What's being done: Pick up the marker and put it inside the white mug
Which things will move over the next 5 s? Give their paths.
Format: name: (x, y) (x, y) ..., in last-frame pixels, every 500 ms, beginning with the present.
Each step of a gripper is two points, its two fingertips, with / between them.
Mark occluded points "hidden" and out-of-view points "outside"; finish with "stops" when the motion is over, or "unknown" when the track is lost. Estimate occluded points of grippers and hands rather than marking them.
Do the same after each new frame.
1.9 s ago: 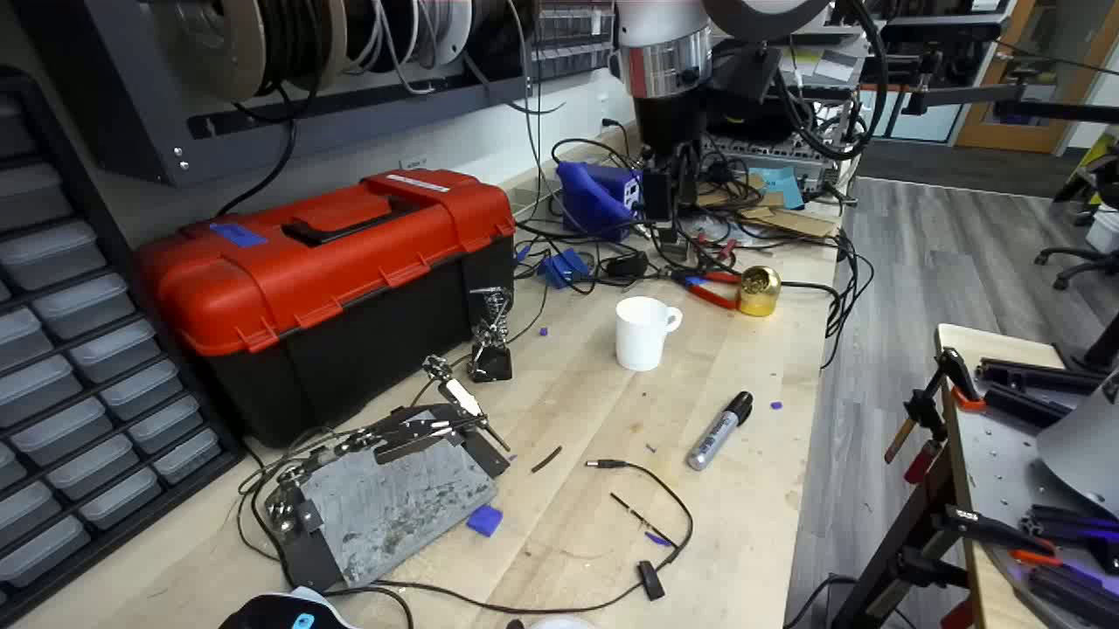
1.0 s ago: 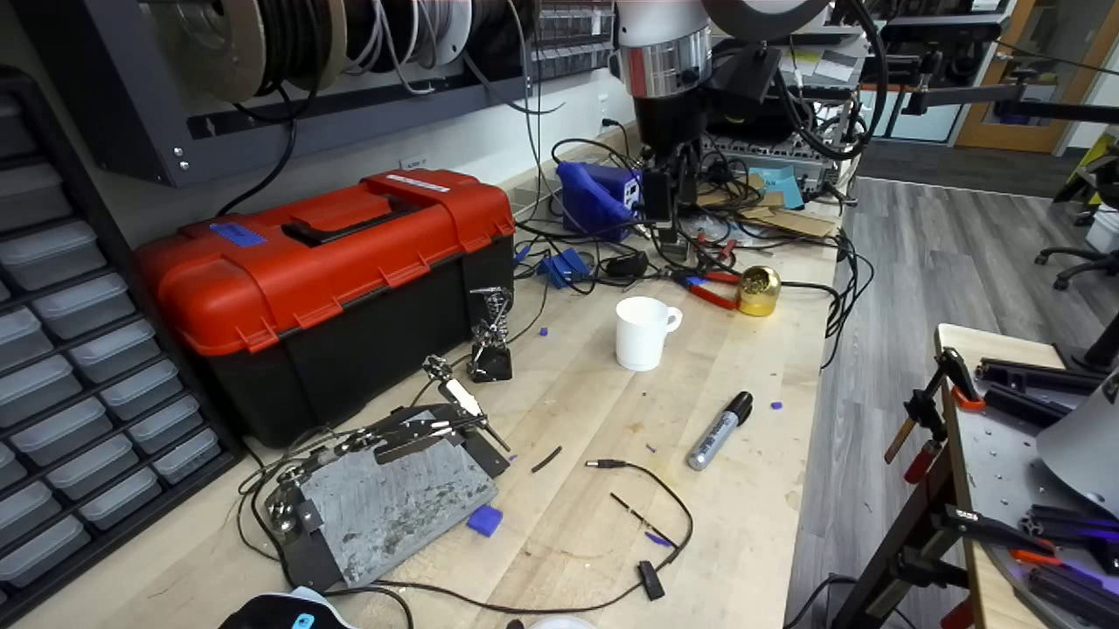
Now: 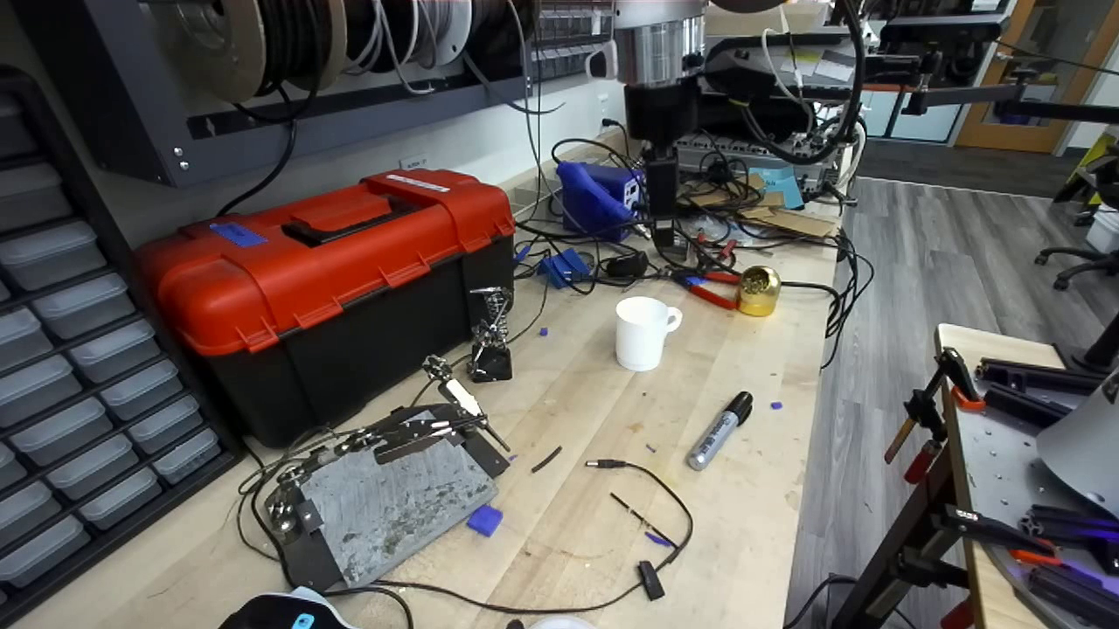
gripper: (663, 215)/(664, 244) (658, 244)/(687, 268) (664, 264)/(709, 284) (662, 265)/(710, 284) (659, 267)/(718, 280) (675, 303)/(742, 314) (676, 339)/(748, 355) (671, 373)/(745, 399) (682, 388)/(753, 420) (701, 405)/(773, 439) (704, 421)/(775, 456)

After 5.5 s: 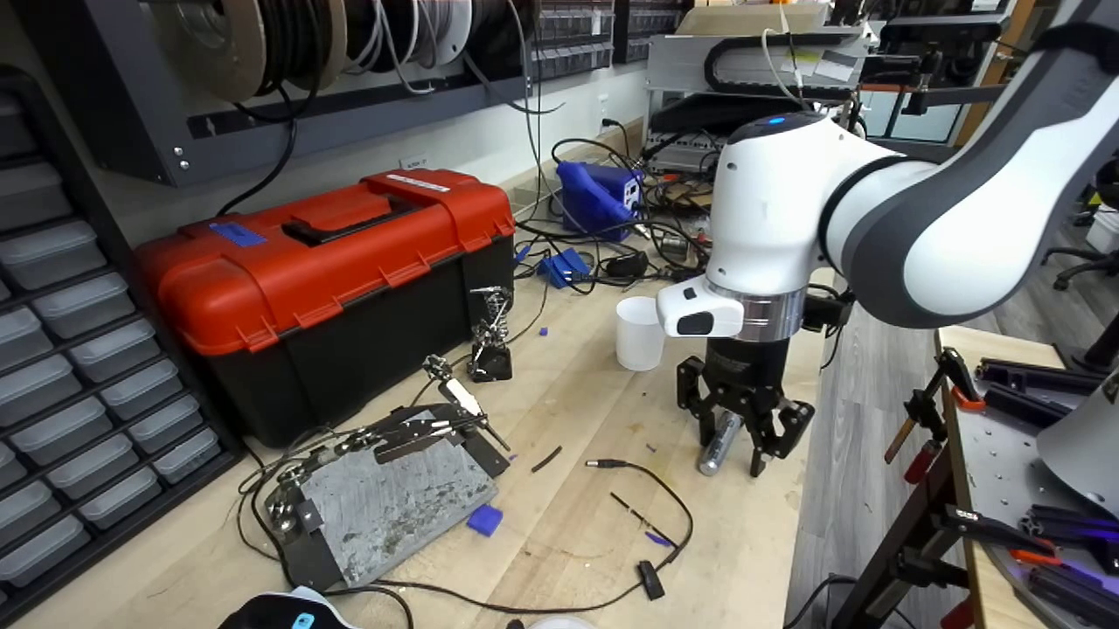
gray marker with black cap: (726, 433) (721, 432) (702, 414) (648, 359) (611, 295) (584, 252) (568, 234) (568, 217) (596, 222) (603, 236) (611, 244)
gripper: (707, 443)/(754, 469) (703, 444)/(720, 454) (686, 424)/(702, 433) (625, 367)/(638, 377) (582, 295)/(589, 305) (557, 238)/(560, 247) (543, 228)/(545, 237) (543, 205)/(544, 215) (572, 209)/(571, 217) (583, 223)/(582, 231) (586, 230)/(586, 238)

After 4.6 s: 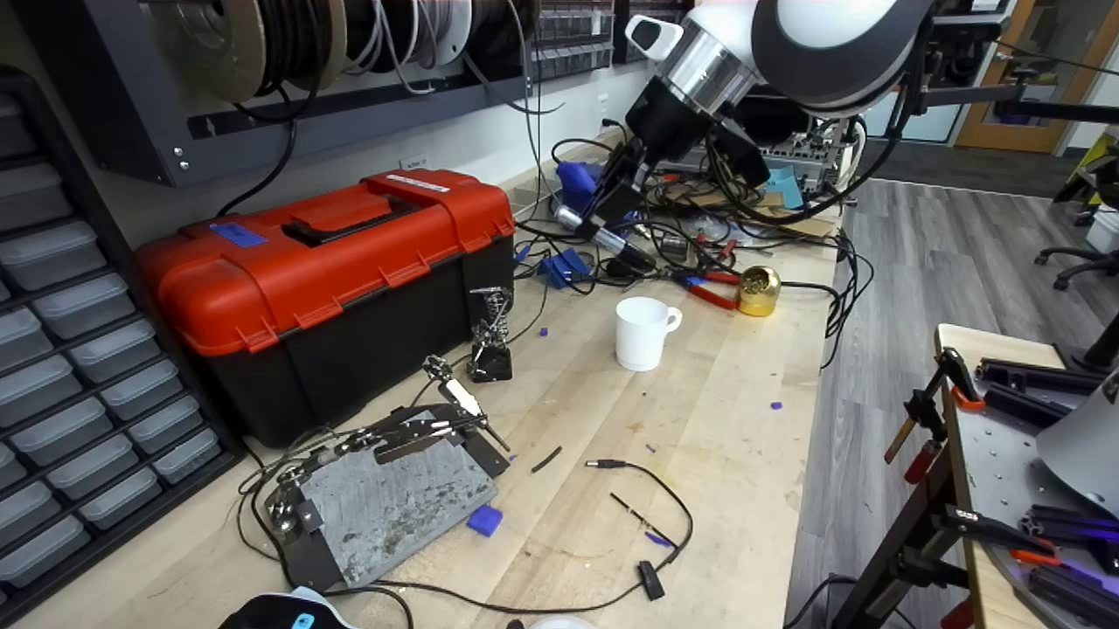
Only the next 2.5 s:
gray marker with black cap: (605, 239) (612, 246) (620, 252) (627, 260) (627, 280) (627, 302)
gripper: (583, 226)/(583, 234) (588, 229)/(588, 238) (598, 234)/(599, 241) (610, 247)/(610, 254) (612, 268)/(612, 276) (602, 287)/(603, 296)

